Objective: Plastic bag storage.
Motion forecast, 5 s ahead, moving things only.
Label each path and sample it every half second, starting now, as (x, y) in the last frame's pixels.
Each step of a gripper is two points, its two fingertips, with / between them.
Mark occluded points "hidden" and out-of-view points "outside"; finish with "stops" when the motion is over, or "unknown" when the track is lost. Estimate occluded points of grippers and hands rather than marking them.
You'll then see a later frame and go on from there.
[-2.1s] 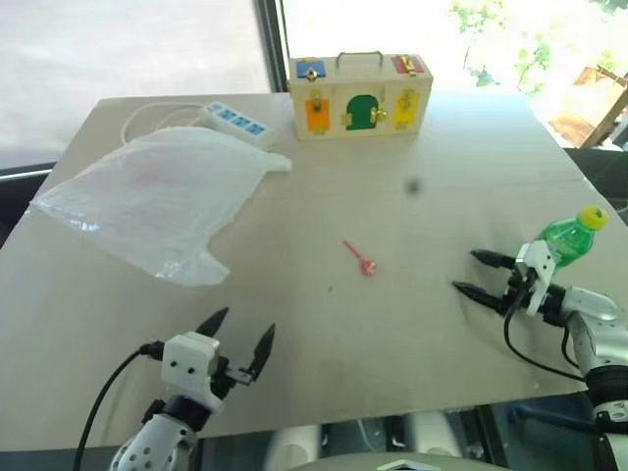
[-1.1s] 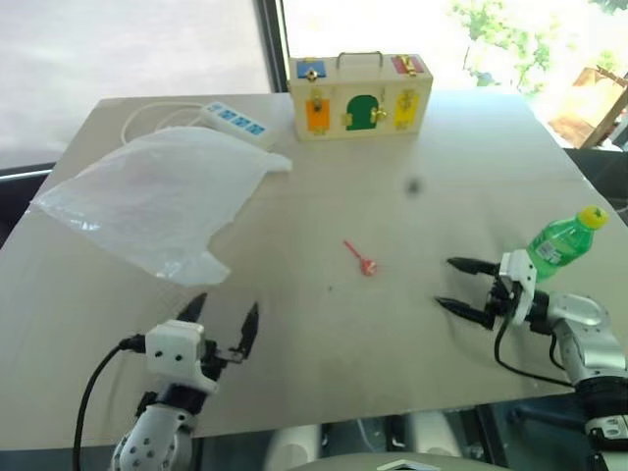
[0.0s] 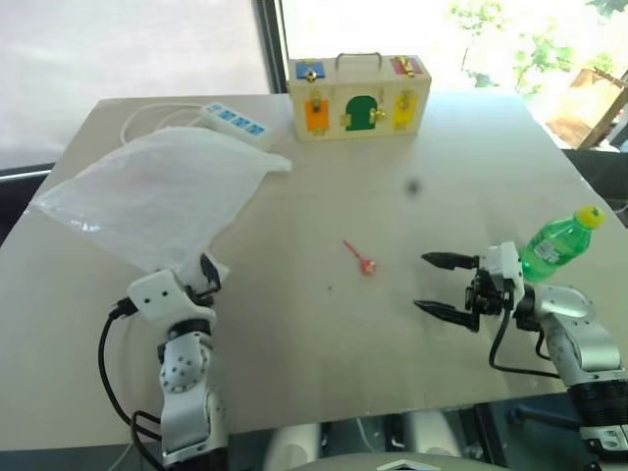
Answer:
white plastic bag: (162, 198) (174, 197) (188, 196) (191, 197) (189, 199) (186, 200) (209, 205) (240, 208) (263, 229) (269, 224) (311, 193)
red lollipop: (363, 261) (361, 259) (360, 257) (342, 288) (323, 303) (304, 319) (319, 295) (339, 265) hidden hidden hidden
left gripper: (172, 257)/(203, 253) (200, 255)/(213, 252) (225, 250)/(233, 249) (227, 253)/(233, 252) (218, 262)/(224, 260) (209, 270)/(215, 268) (242, 265)/(247, 264) (286, 254)/(290, 255) (326, 287)/(329, 289) (331, 278)/(333, 281) (320, 237)/(323, 240)
right gripper: (413, 301)/(421, 256) (393, 288)/(400, 257) (368, 270)/(374, 258) (349, 279)/(351, 265) (321, 303)/(324, 274) (293, 328)/(297, 284) (311, 295)/(317, 266) (335, 252)/(342, 241) (319, 215)/(324, 206) (327, 172)/(332, 165) (368, 147)/(390, 132)

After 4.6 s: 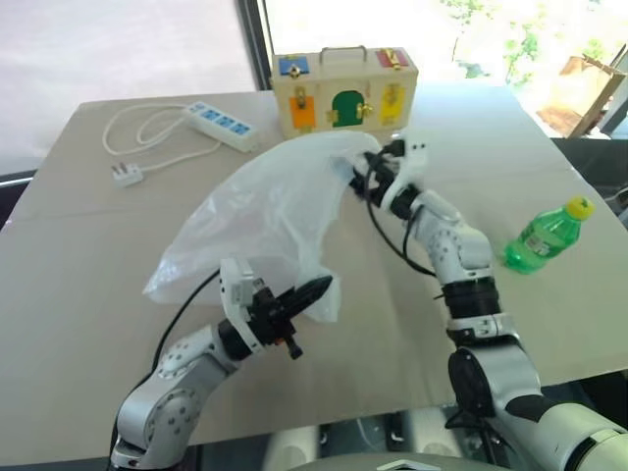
white plastic bag: (270, 222) (321, 186) (339, 167) (341, 151) (339, 149) (339, 150) (334, 147) (331, 146) (325, 143) stops
green soda bottle with yellow cap: (546, 239) (548, 239) (547, 237) (555, 243) (554, 241) (551, 237) (507, 212) (417, 167) (325, 147) (305, 175) (306, 181)
left gripper: (331, 275)/(333, 278) (318, 228)/(320, 231) (303, 183)/(306, 185) (277, 151)/(280, 153) (271, 150)/(275, 153) (272, 154)/(275, 157) (272, 156)/(275, 159) (278, 161)/(281, 164) (282, 162)/(285, 165) (274, 158)/(277, 161) (271, 159)/(275, 162)
right gripper: (330, 164)/(335, 157) (377, 143)/(403, 126) (398, 235)/(417, 197) (519, 162)/(555, 140) (542, 217)/(573, 200) (535, 239)/(560, 221) (490, 226)/(511, 211) (403, 183)/(422, 173) (325, 152)/(346, 145) (361, 144)/(390, 131) (410, 106)/(433, 90)

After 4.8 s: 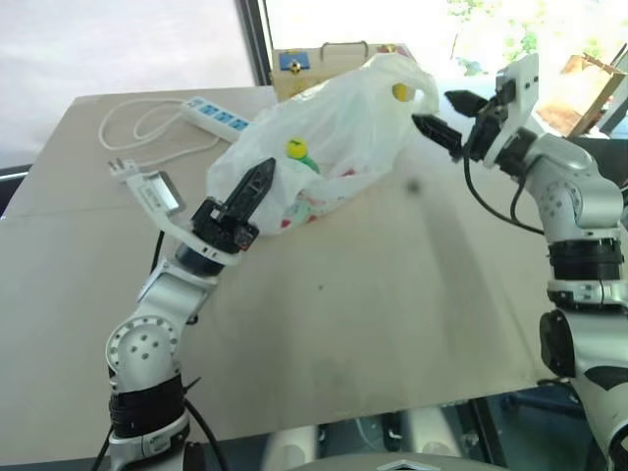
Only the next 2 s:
white plastic bag: (320, 142) (321, 142) (316, 108) (337, 91) (381, 103)
green soda bottle with yellow cap: (305, 181) (307, 182) (304, 181) (312, 170) hidden
left gripper: (272, 157)/(276, 160) (269, 161)/(273, 164) (184, 14)/(189, 16) (182, 18)/(187, 19) (206, 91)/(211, 96)
right gripper: (411, 116)/(444, 93) (409, 90)/(418, 85) (464, 3)/(469, 0) (456, 20)/(463, 19) (452, 102)/(461, 97)

